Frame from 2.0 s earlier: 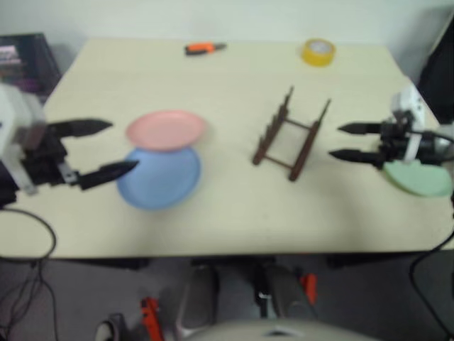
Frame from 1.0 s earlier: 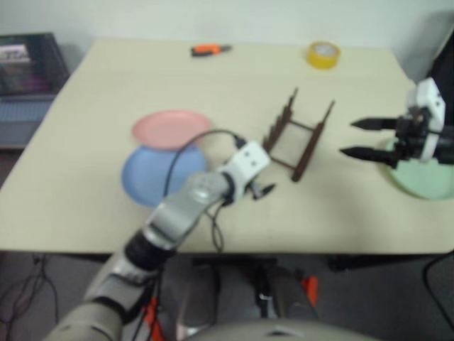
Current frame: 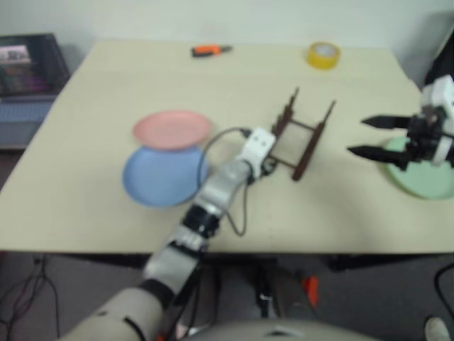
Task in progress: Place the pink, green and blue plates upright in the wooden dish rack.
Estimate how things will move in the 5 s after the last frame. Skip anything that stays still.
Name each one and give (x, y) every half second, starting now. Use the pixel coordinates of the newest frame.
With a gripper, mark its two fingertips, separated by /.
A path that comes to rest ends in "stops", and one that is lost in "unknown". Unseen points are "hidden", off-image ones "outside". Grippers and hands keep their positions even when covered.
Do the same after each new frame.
brown wooden dish rack: (294, 139) (305, 151) (328, 185) (325, 179) (323, 174) (321, 172) (321, 172) (321, 172) (321, 172) (317, 167) (308, 155)
pink plate: (172, 129) (172, 129) (172, 129) (171, 129) (171, 129) (171, 130) (171, 131) (170, 131) (170, 131) (168, 132) (164, 133)
green plate: (423, 168) (425, 169) (425, 169) (424, 168) (423, 168) (422, 168) (421, 167) (418, 166) (418, 166) (417, 165) (412, 162)
left gripper: (262, 156)/(275, 163) (258, 150)/(266, 156) (284, 167)/(289, 174) (280, 159)/(285, 169) (276, 150)/(281, 165) (268, 152)/(274, 170) (267, 174)/(273, 189) (270, 193)/(277, 205) (277, 192)/(283, 208) (281, 185)/(287, 201) (279, 173)/(284, 185)
right gripper: (360, 121)/(346, 148) (360, 124)/(346, 151) (367, 124)/(351, 152) (366, 126)/(351, 153) (366, 127)/(350, 155) (372, 138)/(357, 162) (390, 165)/(377, 178) (397, 193)/(385, 199) (365, 193)/(359, 204) (343, 186)/(341, 197) (333, 172)/(330, 182)

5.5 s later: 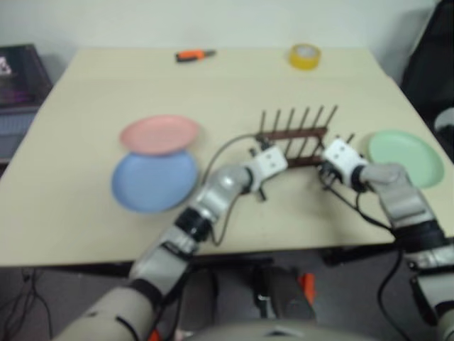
brown wooden dish rack: (298, 142) (302, 139) (302, 136) (303, 136) (311, 138) stops
pink plate: (160, 135) (160, 135) (157, 134) (160, 133) (167, 121) (161, 120) (162, 116) (163, 111) (160, 107) (152, 118) (154, 119)
green plate: (406, 158) (406, 158) (411, 159) (413, 161) (421, 168) (416, 163) stops
left gripper: (276, 160)/(282, 168) (274, 153)/(280, 161) (238, 131)/(258, 148) (94, 74)/(133, 91) (107, 122)/(137, 129) (118, 120)/(146, 127) (121, 104)/(142, 109) (126, 85)/(139, 88) (128, 57)/(136, 58) (115, 50)/(123, 52) (103, 91)/(124, 96)
right gripper: (322, 158)/(319, 167) (319, 156)/(314, 168) (315, 147)/(293, 166) (282, 114)/(272, 146) (277, 117)/(265, 148) (279, 123)/(267, 153) (275, 118)/(263, 150) (270, 113)/(259, 146) (254, 94)/(241, 132) (207, 97)/(194, 134) (216, 109)/(204, 144)

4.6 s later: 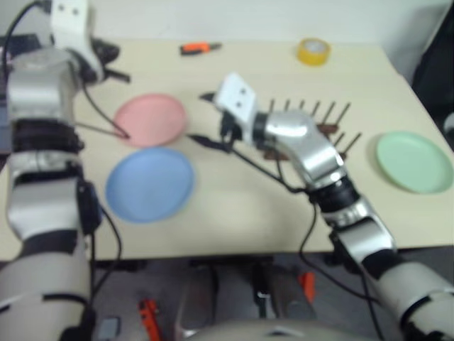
pink plate: (150, 120) (155, 119) (152, 120) (163, 124) (179, 80) (193, 67) (185, 71) (181, 71) (200, 64) (304, 31) (369, 27)
blue plate: (150, 185) (154, 183) (152, 183) (149, 194) (149, 194) (146, 196) stops
left gripper: (113, 48)/(120, 50) (100, 102)/(125, 107) (120, 131)/(143, 133) (128, 124)/(133, 125) (141, 56)/(147, 58) (165, 26)/(171, 29) (158, 28)/(164, 32) (146, 16)/(159, 22) (140, 16)/(161, 28) (162, 95)/(180, 121) (190, 146)/(203, 181)
right gripper: (198, 97)/(185, 135) (220, 112)/(209, 146) (236, 116)/(225, 149) (237, 117)/(226, 150) (204, 93)/(189, 131) (179, 97)/(168, 134) (179, 110)/(174, 125) (176, 114)/(174, 118) (197, 99)/(194, 102) (304, 37)/(301, 38) (381, 6)/(379, 9)

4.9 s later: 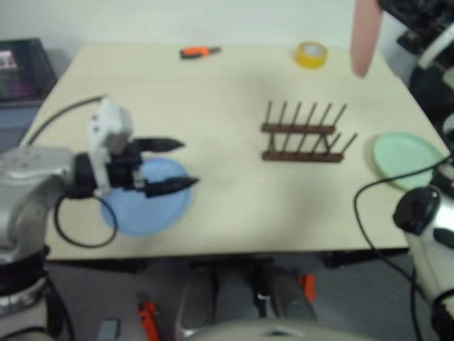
pink plate: (368, 18) (372, 60) (380, 76) (381, 78) (373, 90) (365, 105) (358, 113) stops
left gripper: (186, 145)/(200, 180) (205, 148)/(216, 184) (201, 149)/(213, 184) (199, 148)/(212, 182) (199, 147)/(212, 181) (200, 146)/(213, 180) (204, 147)/(216, 181) (219, 152)/(230, 187) (232, 156)/(243, 190) (229, 153)/(242, 188) (227, 150)/(242, 185)
right gripper: (379, 0)/(377, 2) (389, 31)/(387, 34) (402, 53)/(399, 55) (408, 56)/(405, 58) (402, 67)/(399, 69) (393, 79)/(390, 81) (390, 88)/(383, 94) (395, 119)/(380, 129) (389, 143)/(367, 154) (383, 140)/(367, 157) (377, 138)/(366, 159)

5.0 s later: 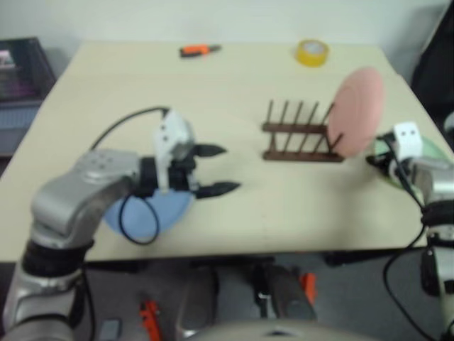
green plate: (413, 161) (425, 149) (453, 50) hidden (350, 25) (334, 68) (331, 81) (331, 90) (320, 109) stops
left gripper: (227, 150)/(242, 185) (227, 150)/(242, 185) (227, 131)/(242, 166) (222, 132)/(238, 166) (216, 136)/(233, 168) (216, 139)/(232, 172) (216, 139)/(233, 173) (213, 139)/(231, 172) (201, 137)/(220, 169) (111, 146)/(138, 168) (95, 172)/(126, 184)
right gripper: (377, 138)/(366, 159) (389, 141)/(379, 148) (453, 47)/(450, 51) outside (374, 0)/(370, 0) (350, 33)/(346, 35) (345, 48)/(341, 50) (351, 51)/(347, 49) (362, 40)/(357, 20) (294, 28)/(289, 33) (251, 117)/(243, 143)

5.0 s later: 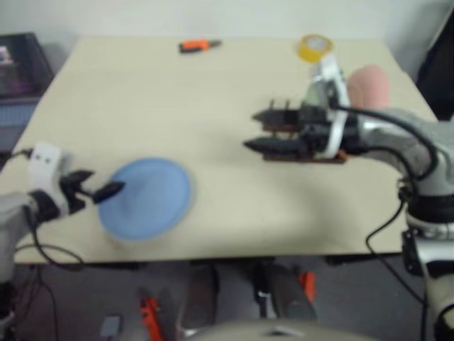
blue plate: (145, 198) (148, 196) (168, 141) (178, 117) (186, 117) (181, 113) (182, 115) (177, 109) (238, 58) (298, 43) (298, 70)
left gripper: (95, 172)/(126, 184) (112, 178)/(141, 184) (126, 124)/(132, 126) (136, 91)/(142, 93) (144, 88)/(150, 90) (137, 87)/(144, 89) (125, 75)/(145, 81) (59, 19)/(97, 38) (108, 89)/(136, 113) (161, 139)/(180, 163) (170, 137)/(188, 160)
right gripper: (251, 117)/(243, 143) (248, 120)/(240, 148) (224, 121)/(216, 155) (182, 134)/(182, 173) (186, 141)/(184, 170) (187, 150)/(185, 155) (186, 144)/(184, 149) (185, 135)/(182, 140) (240, 61)/(237, 64) (301, 11)/(297, 14) (301, 45)/(298, 47)

